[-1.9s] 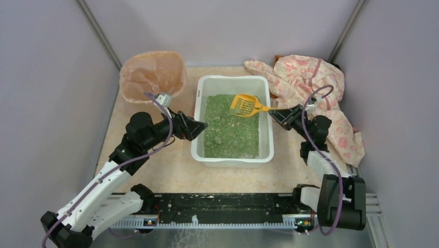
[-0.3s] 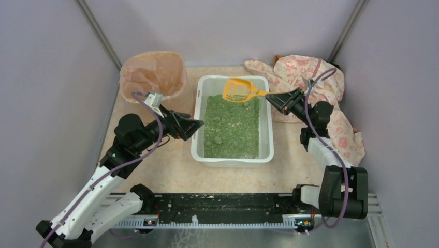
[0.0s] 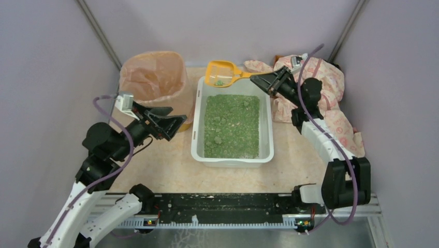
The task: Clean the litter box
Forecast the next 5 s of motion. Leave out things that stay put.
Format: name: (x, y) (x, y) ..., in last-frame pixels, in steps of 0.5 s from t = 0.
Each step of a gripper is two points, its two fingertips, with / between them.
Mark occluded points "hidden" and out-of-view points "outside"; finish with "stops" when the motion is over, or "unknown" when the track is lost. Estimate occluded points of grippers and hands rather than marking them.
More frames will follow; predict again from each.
yellow slotted litter scoop: (227, 74) (192, 66) (168, 73) (165, 73) (203, 50) (238, 86) (247, 111) (244, 109) (237, 103) (233, 102) (233, 106)
robot's left gripper: (172, 107)/(186, 114) (154, 111)/(170, 115) (155, 116)/(172, 119) (160, 120)/(177, 122) (163, 123)/(179, 125) (177, 124)/(192, 128) (188, 123)/(202, 127) (190, 123)/(205, 126) stops
robot's right gripper: (251, 77)/(251, 78) (211, 58)/(212, 59) (181, 66)/(184, 65) (170, 77)/(173, 75) (213, 48)/(215, 47) (260, 86)/(263, 87) (257, 107)/(260, 108) (255, 101)/(258, 102) (248, 97)/(250, 98) (244, 94)/(246, 95) (245, 99)/(248, 100)

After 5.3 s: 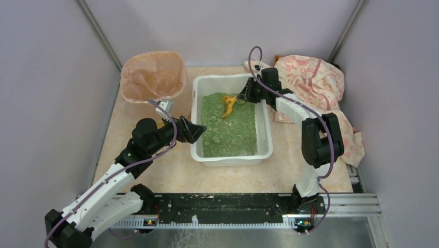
yellow slotted litter scoop: (228, 105) (221, 106) (223, 108) (226, 108) (236, 100) (242, 96) (240, 102) stops
robot's right gripper: (237, 98)/(239, 99) (228, 103)/(230, 104) (232, 104)/(234, 105) (241, 104)/(243, 105) (261, 97)/(261, 99) (264, 97)/(264, 99) (263, 103)/(263, 105) stops

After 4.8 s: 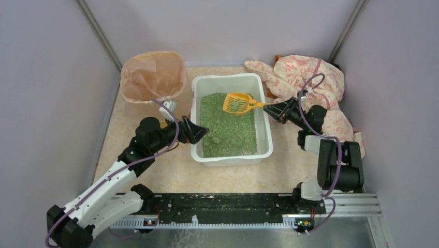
yellow slotted litter scoop: (242, 103) (241, 101) (239, 96) (219, 73) (198, 72) (176, 78) (167, 74) (190, 47) (235, 65) (252, 92) (249, 98)
robot's left gripper: (195, 125)/(208, 129) (194, 125)/(207, 129) (194, 126)/(207, 129) (191, 128)/(203, 132) (188, 129)/(200, 133) (186, 130)/(199, 133) (186, 131)/(199, 134) (187, 131)/(200, 134) (190, 131)/(203, 134) (191, 133)/(204, 136) (186, 132)/(200, 135)
robot's right gripper: (263, 106)/(263, 108) (263, 104)/(263, 105) (262, 98)/(262, 100) (245, 72)/(245, 73) (210, 57)/(210, 58) (181, 68)/(184, 67) (171, 79)/(173, 76) (188, 57)/(191, 54) (252, 61)/(255, 60) (256, 89)/(259, 88) (245, 88)/(248, 87)

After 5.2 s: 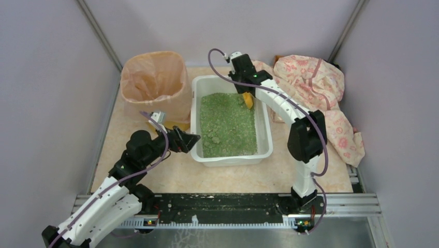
yellow slotted litter scoop: (247, 99) (231, 102) (238, 100) (231, 103) (224, 106) (221, 107) (220, 108) (226, 105) (232, 102) (237, 99) (238, 98)
robot's left gripper: (186, 132)/(199, 136) (185, 133)/(198, 136) (186, 134)/(199, 137) (188, 134)/(201, 137) (188, 134)/(202, 137) (190, 135)/(203, 138) (191, 135)/(204, 138) (191, 135)/(204, 138) (193, 133)/(206, 136) stops
robot's right gripper: (239, 88)/(242, 87) (223, 93)/(225, 91) (250, 91)/(252, 92) (240, 96)/(242, 97) (229, 100)/(231, 100) (230, 104)/(232, 105) (235, 99)/(236, 100) (252, 97)/(253, 98) (259, 97)/(259, 98) stops

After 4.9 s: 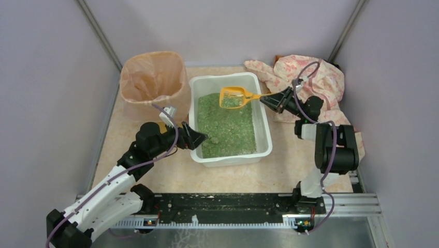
yellow slotted litter scoop: (239, 97) (233, 103) (235, 103) (234, 105) (239, 100) (230, 85) (209, 60) (190, 60) (175, 63) (162, 64) (228, 39)
robot's left gripper: (195, 132)/(207, 135) (195, 131)/(207, 134) (195, 131)/(207, 134) (195, 130)/(207, 133) (193, 130)/(206, 133) (189, 134)/(202, 138) (187, 136)/(200, 139) (186, 139)/(199, 142) stops
robot's right gripper: (260, 98)/(260, 99) (255, 101)/(255, 103) (256, 103)/(256, 104) (256, 103)/(256, 104) (257, 102)/(257, 103) (256, 82)/(256, 83) (235, 54)/(236, 55) (196, 56)/(197, 57) (172, 68)/(174, 66) (172, 64)/(175, 62) (241, 42)/(244, 41)

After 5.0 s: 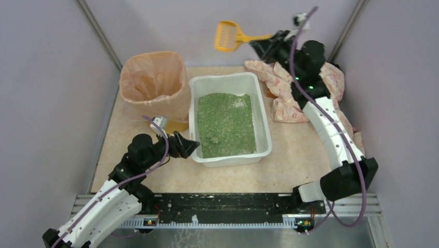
yellow slotted litter scoop: (233, 37) (243, 97) (239, 121) (228, 118) (220, 116) (220, 114) (227, 109) (232, 104) (234, 100) (232, 104) (232, 105)
robot's left gripper: (186, 140)/(199, 143) (192, 138)/(205, 140) (192, 136)/(205, 140) (187, 133)/(201, 137) (188, 134)/(202, 137) (188, 133)/(202, 137) (188, 133)/(202, 137) (190, 132)/(204, 136) (194, 130)/(207, 134) stops
robot's right gripper: (248, 42)/(250, 42) (257, 98)/(259, 99) (249, 115)/(252, 115) (238, 109)/(240, 110) (229, 110)/(230, 111) (235, 104)/(236, 105) (248, 102)/(249, 103) (254, 100)/(255, 101) (257, 97)/(257, 98) (255, 101)/(255, 102) (253, 101)/(253, 102)

